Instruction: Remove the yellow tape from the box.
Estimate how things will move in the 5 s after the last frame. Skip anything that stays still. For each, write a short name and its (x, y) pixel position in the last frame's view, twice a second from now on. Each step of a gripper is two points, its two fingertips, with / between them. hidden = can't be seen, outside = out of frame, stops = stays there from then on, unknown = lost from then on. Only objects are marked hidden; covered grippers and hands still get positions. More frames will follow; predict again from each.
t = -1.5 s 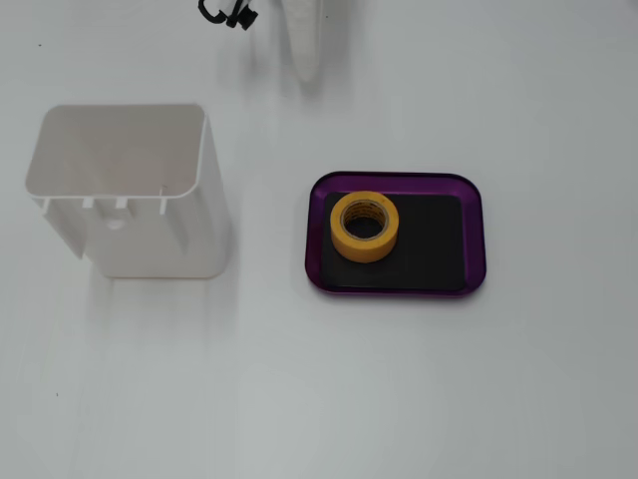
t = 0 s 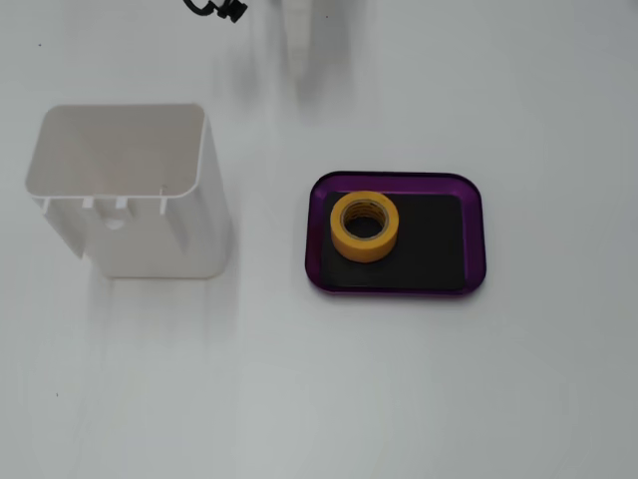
yellow tape roll: (364, 227) (364, 227) (364, 227) (364, 227) (366, 236) (367, 238) (367, 238) (367, 238) (363, 237) (361, 199) (361, 151)
white robot gripper: (297, 80)/(300, 74) (318, 42)/(319, 36) (380, 153)/(378, 140) (379, 203)/(376, 178) (383, 213)/(379, 186) (382, 214)/(379, 187) (381, 214)/(378, 188) (386, 224)/(380, 193) (360, 233)/(359, 203) (354, 197)/(355, 171) (355, 150)/(356, 129)

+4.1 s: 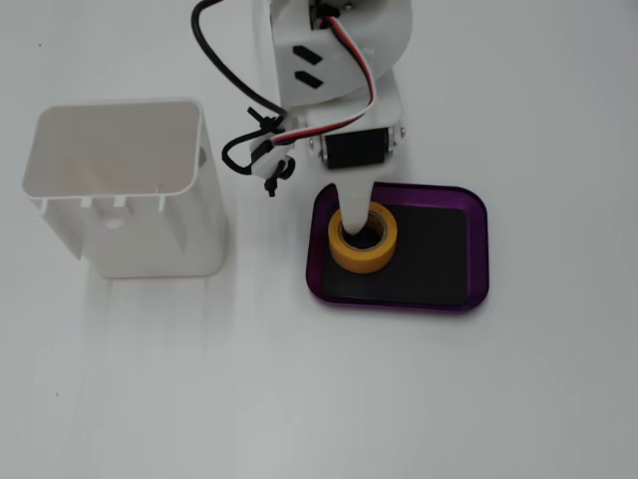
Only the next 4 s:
yellow tape roll: (362, 237) (361, 189) (361, 142) (360, 95) (354, 115) (349, 135) stops
white robot gripper: (353, 235)/(354, 205) (354, 187)/(355, 162) (356, 140)/(356, 120) (357, 93)/(357, 78) (352, 78)/(352, 71) (347, 63)/(347, 63) outside outside (338, 80)/(338, 76)

